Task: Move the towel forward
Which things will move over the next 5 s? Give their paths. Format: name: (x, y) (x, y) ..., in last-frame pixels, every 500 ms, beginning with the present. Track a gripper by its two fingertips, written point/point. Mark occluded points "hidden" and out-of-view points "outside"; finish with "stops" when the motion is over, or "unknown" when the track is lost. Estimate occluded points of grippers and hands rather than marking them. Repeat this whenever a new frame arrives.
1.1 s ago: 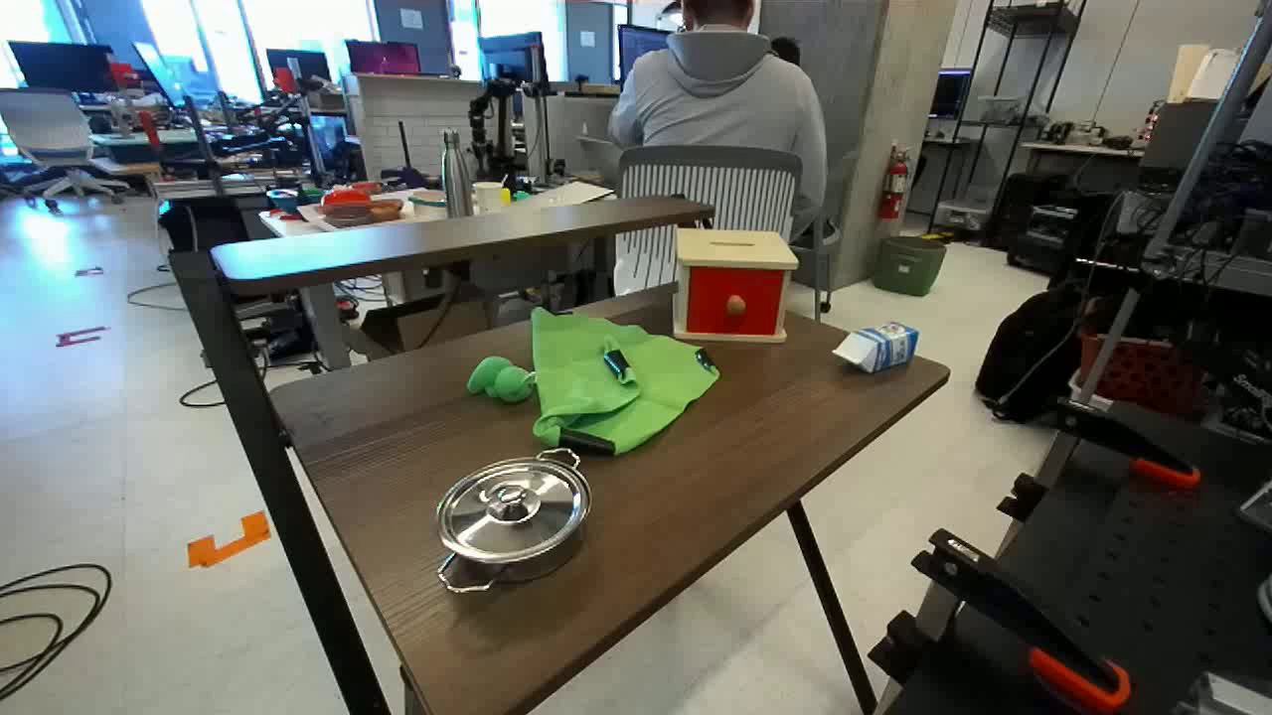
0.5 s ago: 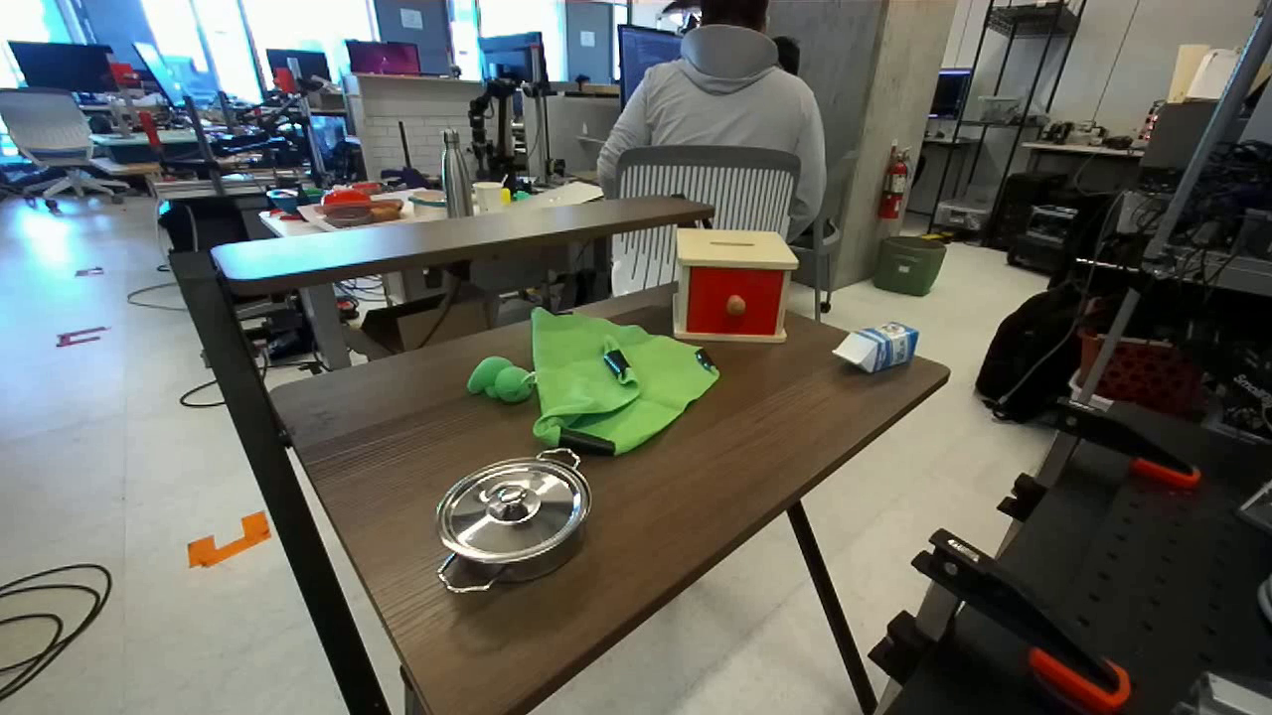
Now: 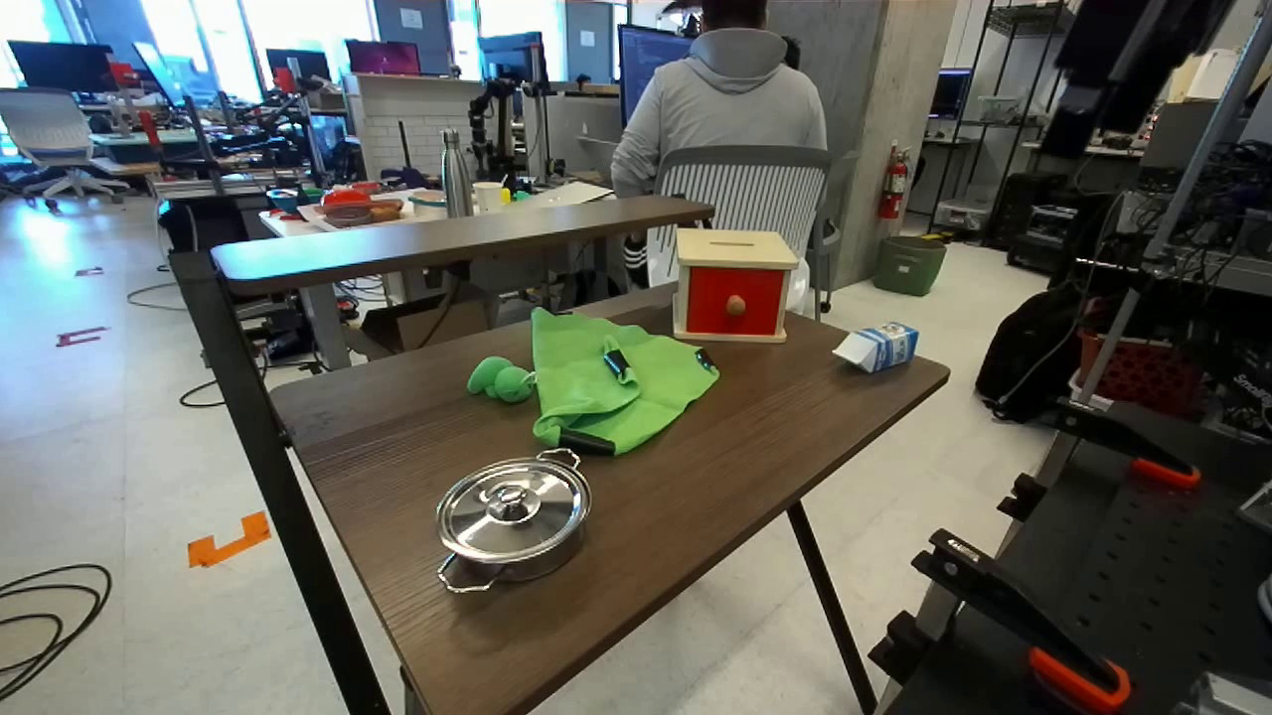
gripper: (1110, 133)/(1056, 157) (951, 214)/(881, 231) (955, 218)/(884, 233) (934, 202)/(863, 207) (861, 221)/(784, 227) (755, 259)/(675, 265) (692, 313)/(615, 321) (670, 348)/(596, 357) (676, 347)/(605, 362) (667, 355)/(598, 371) (658, 367)/(589, 383)

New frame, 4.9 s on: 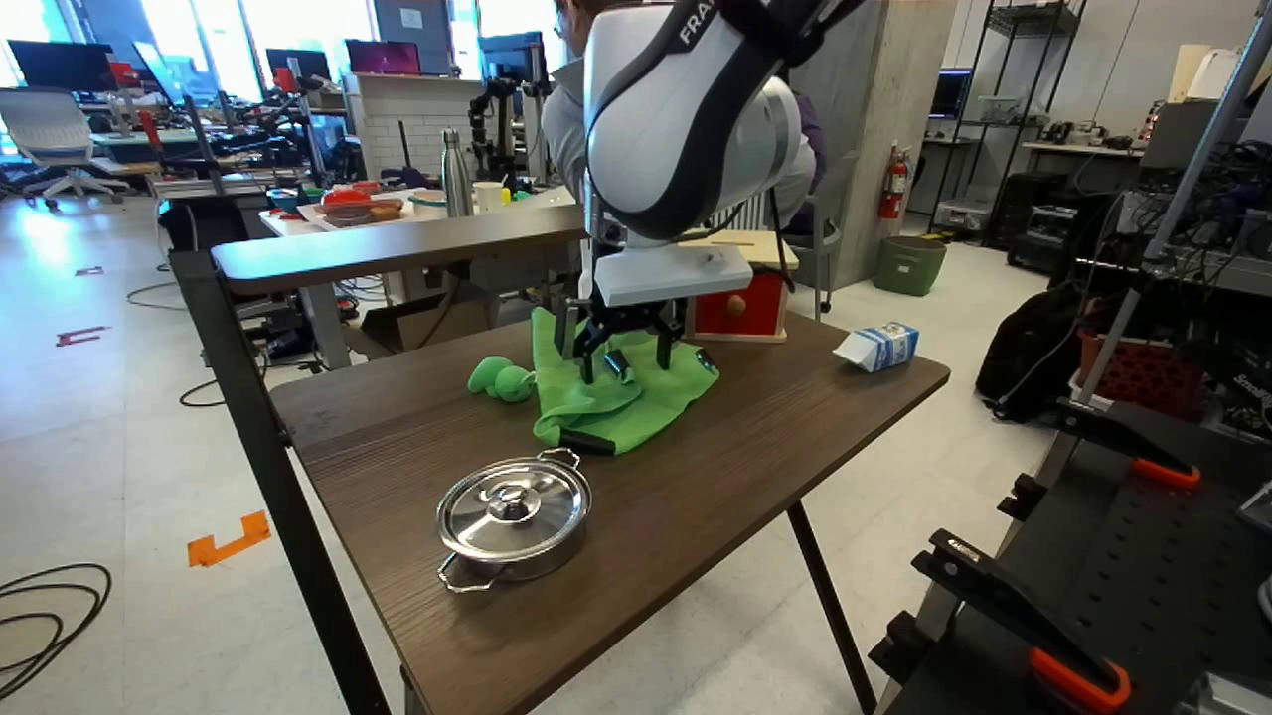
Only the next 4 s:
green towel: (618, 381) (617, 386) (633, 403) (671, 423) (708, 433) (744, 443) (773, 421) (771, 411) (765, 409)
gripper: (659, 366)/(590, 381) (657, 368)/(588, 385) (675, 381)/(606, 403) (727, 401)/(659, 430) (772, 427)/(711, 465) (806, 435)/(749, 474) (824, 404)/(767, 433) (823, 395)/(766, 423) (809, 354)/(748, 378)

